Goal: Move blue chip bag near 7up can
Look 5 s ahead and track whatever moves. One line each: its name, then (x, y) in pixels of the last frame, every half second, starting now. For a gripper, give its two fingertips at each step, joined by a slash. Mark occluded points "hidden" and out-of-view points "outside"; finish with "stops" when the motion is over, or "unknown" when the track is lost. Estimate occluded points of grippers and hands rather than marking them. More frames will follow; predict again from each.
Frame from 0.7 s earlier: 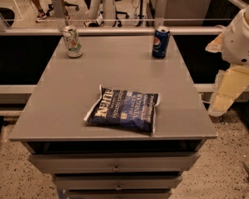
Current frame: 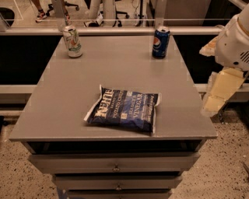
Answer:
blue chip bag: (124, 109) (124, 109) (124, 109) (124, 109) (122, 108) (122, 102) (128, 90) (126, 86) (121, 72) (113, 55) (104, 52)
robot gripper: (206, 114)/(200, 52) (180, 117)/(178, 62) (162, 119)/(161, 69) (152, 123)/(152, 76) (144, 118)/(146, 86) (142, 106)/(144, 89) (147, 87)/(149, 78) (145, 85)/(147, 75) (139, 71)/(141, 64) (129, 56)/(132, 50) (118, 52)/(121, 47)

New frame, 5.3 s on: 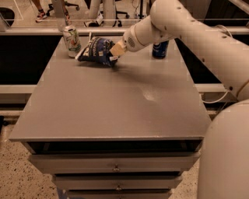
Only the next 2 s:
blue chip bag: (98, 52) (93, 52) (90, 53) stops
white and green 7up can: (72, 42) (71, 40) (70, 37) stops
robot gripper: (111, 52)/(114, 47) (105, 54)/(108, 47) (98, 58)/(103, 47) (94, 62)/(100, 41) (103, 61)/(109, 39)

